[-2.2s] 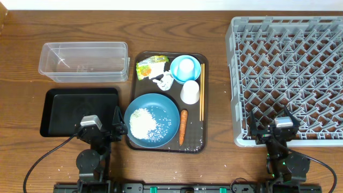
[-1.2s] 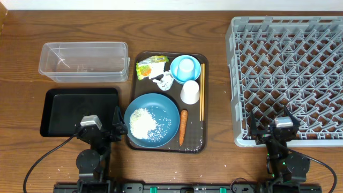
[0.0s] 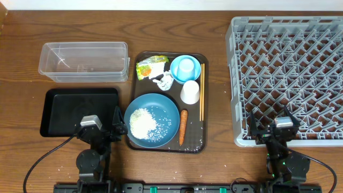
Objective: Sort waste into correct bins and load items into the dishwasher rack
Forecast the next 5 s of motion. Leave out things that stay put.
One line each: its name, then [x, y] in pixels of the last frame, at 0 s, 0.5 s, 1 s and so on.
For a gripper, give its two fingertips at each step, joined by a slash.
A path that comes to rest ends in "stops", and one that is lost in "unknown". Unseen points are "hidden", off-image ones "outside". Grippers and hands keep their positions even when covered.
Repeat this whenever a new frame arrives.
robot's left gripper: [90, 111]/[117, 108] [90, 111]/[117, 108] [90, 111]/[117, 108] [90, 111]/[117, 108] [91, 111]/[118, 107] [143, 117]/[153, 130] [126, 112]/[146, 109] [133, 113]/[160, 116] [151, 120]/[177, 131] [153, 128]/[171, 135] [153, 136]/[171, 142]

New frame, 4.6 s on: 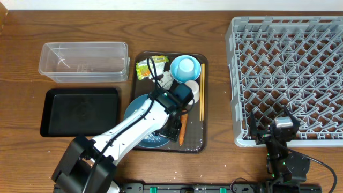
large blue plate: [152, 120] [154, 124] [154, 124] [154, 124] [153, 123] [147, 124] [140, 120] [135, 107] [122, 100] [107, 95] [92, 89]
pile of white rice: [144, 124] [146, 127] [146, 127] [146, 125] [145, 122] [139, 125] [133, 124] [128, 111] [117, 109] [104, 109] [91, 110]
orange carrot: [183, 127] [183, 127] [183, 127] [183, 127] [183, 127] hidden hidden [175, 129] stops
robot's left gripper: [152, 129]/[170, 137] [153, 135]/[171, 142] [156, 126]/[178, 135] [158, 143]/[178, 154] [159, 143]/[174, 150] [164, 142]/[166, 143] [164, 137]/[164, 138] [162, 122]/[163, 122] [144, 92]/[144, 92] [115, 80]/[116, 79] [98, 77]/[98, 76]

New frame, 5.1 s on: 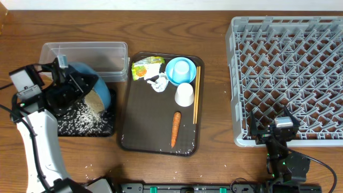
large blue plate: [89, 88] [83, 85] [75, 87] [74, 89] [74, 89] [72, 88] [74, 84] [67, 76] [74, 70] [101, 69] [125, 91]
pile of white rice: [88, 110] [87, 113] [83, 115] stops
robot's left gripper: [96, 77]/[96, 76] [78, 75]/[78, 75] [69, 76]/[69, 75] [63, 78]/[62, 78] [66, 80]/[66, 80] [68, 81]/[68, 80] [68, 71]/[67, 71] [62, 67]/[62, 66] [59, 62]/[59, 62] [116, 67]/[116, 67] [139, 90]/[139, 89]

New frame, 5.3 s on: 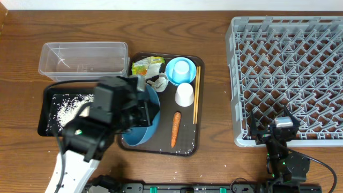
large blue plate: [137, 114] [139, 113] [145, 114] [147, 117] stops
orange carrot: [175, 129] [175, 129] [175, 129] [178, 130] [181, 131] [181, 131] [181, 131] [183, 132] [175, 121] [95, 105] [74, 108]
robot's left gripper: [158, 107]/[159, 107] [165, 110]/[166, 110] [160, 113]/[171, 113] [172, 120]/[182, 121] [177, 129]/[190, 135] [177, 129]/[190, 135] [178, 130]/[190, 135] [181, 133]/[185, 135] [172, 117]/[177, 118] [88, 98]/[92, 95] [71, 110]/[74, 105]

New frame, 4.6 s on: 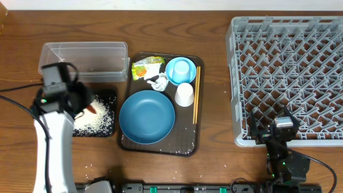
orange carrot: [80, 104] [72, 109] [79, 112] hidden hidden [79, 112] stops
robot's left gripper: [80, 100]/[83, 97] [71, 110]/[74, 106] [76, 109]/[81, 100] [107, 99]/[119, 87] [77, 124]/[90, 102] [68, 130]/[78, 104] stops
robot's right gripper: [252, 110]/[283, 107] [252, 110]/[283, 107] [252, 110]/[283, 107] [252, 110]/[283, 107] [252, 110]/[283, 107] [251, 111]/[282, 107] [231, 135]/[243, 113] [243, 120]/[254, 101] [210, 89]/[233, 80] [175, 94]/[199, 85] [178, 94]/[202, 88]

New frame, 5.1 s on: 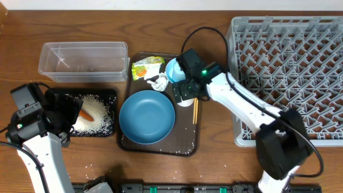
pale pink cup: [184, 95] [184, 95] [186, 91] [192, 71] [282, 40] [340, 61] [335, 79] [333, 83] stops
robot's right gripper: [177, 95]/[200, 89] [174, 91]/[195, 87] [175, 94]/[190, 91] [182, 73]/[197, 70] [311, 28]/[332, 37] outside outside [284, 22]/[307, 32] [176, 52]/[201, 48] [174, 61]/[193, 58] [172, 68]/[185, 66]

